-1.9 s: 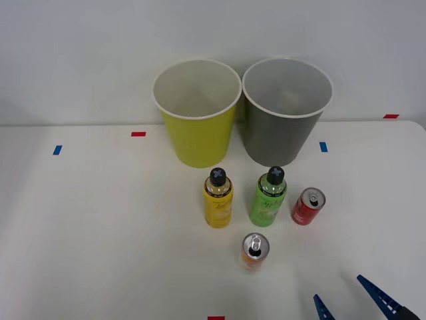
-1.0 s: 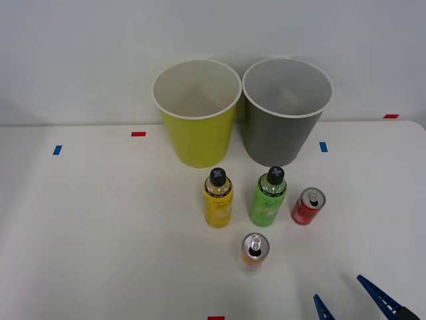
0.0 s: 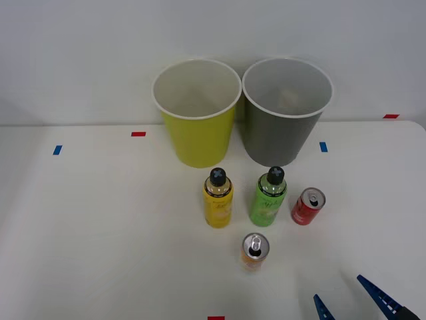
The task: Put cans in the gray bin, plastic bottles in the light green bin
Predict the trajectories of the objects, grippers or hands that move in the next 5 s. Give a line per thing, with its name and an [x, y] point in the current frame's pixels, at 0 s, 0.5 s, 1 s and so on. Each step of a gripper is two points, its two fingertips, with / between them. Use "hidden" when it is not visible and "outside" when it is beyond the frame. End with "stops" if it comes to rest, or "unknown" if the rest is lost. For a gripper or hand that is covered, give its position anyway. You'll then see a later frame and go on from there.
robot's right gripper: [319, 300]/[359, 282] [319, 300]/[359, 282] [319, 300]/[359, 282] [319, 300]/[359, 282] [322, 294]/[362, 278] [309, 284]/[349, 264] [312, 270]/[353, 252] [305, 240]/[346, 228] [303, 221]/[344, 214] [296, 213]/[336, 207] [291, 206]/[329, 200]

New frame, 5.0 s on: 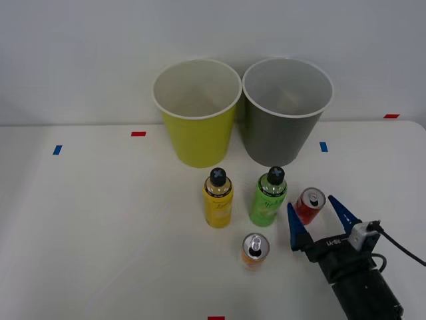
red soda can: [308, 206] [308, 206] [308, 206] [308, 206] [308, 206] [308, 206] [309, 205] [308, 204] [314, 206] [326, 186] [329, 147]
robot's right gripper: [291, 206]/[329, 200] [290, 203]/[329, 196] [289, 201]/[327, 196] [289, 197]/[326, 193] [286, 198]/[324, 192] [286, 199]/[325, 192] [298, 196]/[311, 194] [303, 194]/[304, 194] [309, 199]/[310, 199] [321, 175]/[322, 175] [326, 134]/[327, 135]

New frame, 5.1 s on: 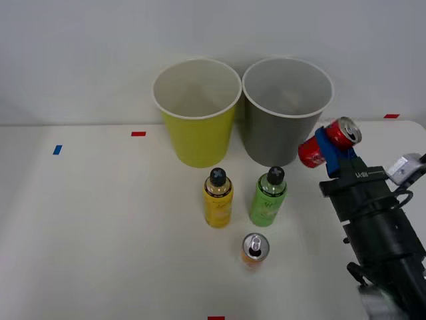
red soda can: [329, 142] [326, 88] [320, 64] [312, 55] hidden hidden hidden hidden hidden hidden hidden
robot's right gripper: [326, 129]/[327, 129] [321, 75]/[322, 75] [326, 39]/[327, 39] [311, 40]/[312, 40] [307, 41]/[310, 42] [286, 41]/[324, 51] [280, 43]/[322, 53] [278, 43]/[321, 52] [291, 47]/[329, 61] [317, 100]/[355, 114] [332, 173]/[374, 180]

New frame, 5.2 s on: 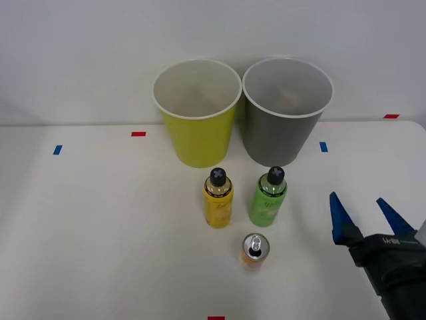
robot's right gripper: [336, 200]/[379, 206] [343, 251]/[389, 260] [336, 279]/[378, 281] [344, 296]/[382, 292] [332, 297]/[367, 291] [317, 304]/[354, 291] [312, 302]/[350, 287] [312, 306]/[351, 290] [311, 303]/[350, 286] [322, 300]/[365, 284] [329, 302]/[374, 290]

